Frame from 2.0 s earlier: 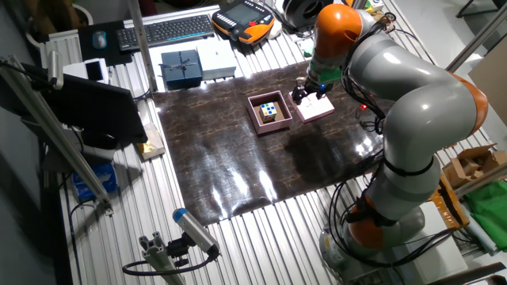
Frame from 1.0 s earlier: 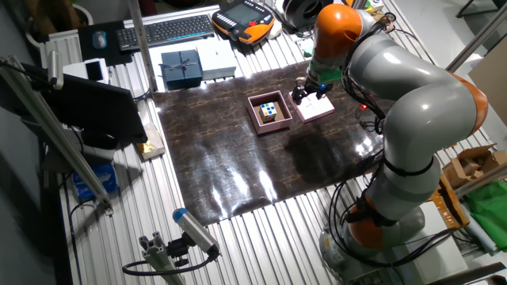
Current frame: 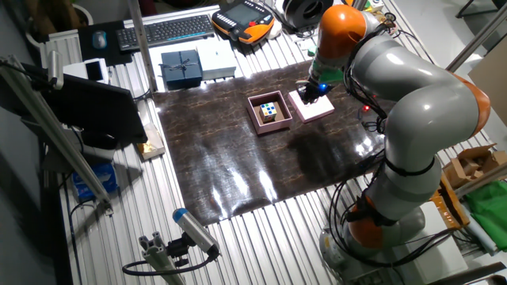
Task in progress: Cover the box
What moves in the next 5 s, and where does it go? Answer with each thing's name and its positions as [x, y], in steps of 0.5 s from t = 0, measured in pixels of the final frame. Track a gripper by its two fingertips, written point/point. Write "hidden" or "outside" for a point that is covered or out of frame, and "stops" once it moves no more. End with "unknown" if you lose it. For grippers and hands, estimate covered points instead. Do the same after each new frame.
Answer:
gripper: [305, 102]/[309, 102] [306, 102]/[307, 102] [305, 103]/[305, 102] [304, 102]/[304, 102] [306, 102]/[306, 102] [314, 103]/[314, 103] stops

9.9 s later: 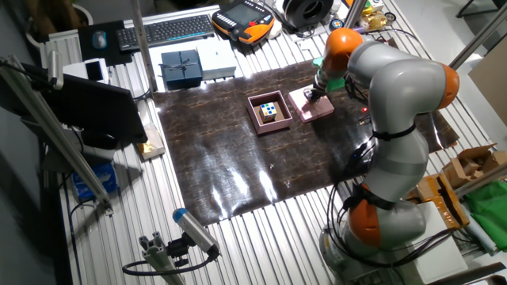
pink box lid with ribbon: [311, 104] [311, 104] [313, 101] [314, 96] [310, 94] [304, 97] [300, 100] [300, 100] [300, 100] [297, 100] [286, 102]
gripper: [311, 102]/[311, 102] [311, 101]/[312, 101] [313, 97]/[313, 97] [315, 93]/[315, 93] [312, 91]/[312, 91] [305, 92]/[305, 92] [301, 96]/[301, 96] [301, 96]/[301, 96] [301, 96]/[301, 96] [299, 96]/[300, 96] [288, 95]/[288, 95]

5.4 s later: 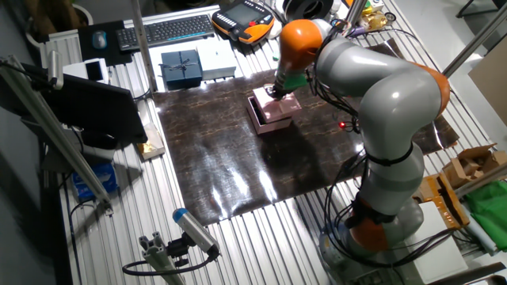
gripper: [278, 98]/[279, 98] [274, 101]/[275, 101] [273, 102]/[273, 102] [272, 102]/[272, 102] stops

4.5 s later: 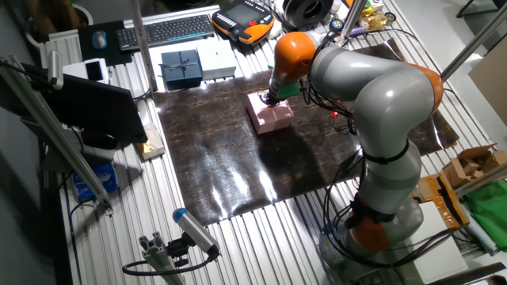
gripper: [271, 105]/[271, 105] [271, 106]/[271, 105] [271, 106]/[271, 106] [271, 107]/[271, 107] [271, 107]/[271, 107] [270, 107]/[271, 107] [268, 108]/[273, 107] [272, 105]/[278, 104] [281, 102]/[281, 102] [288, 99]/[288, 99] [293, 99]/[293, 99]

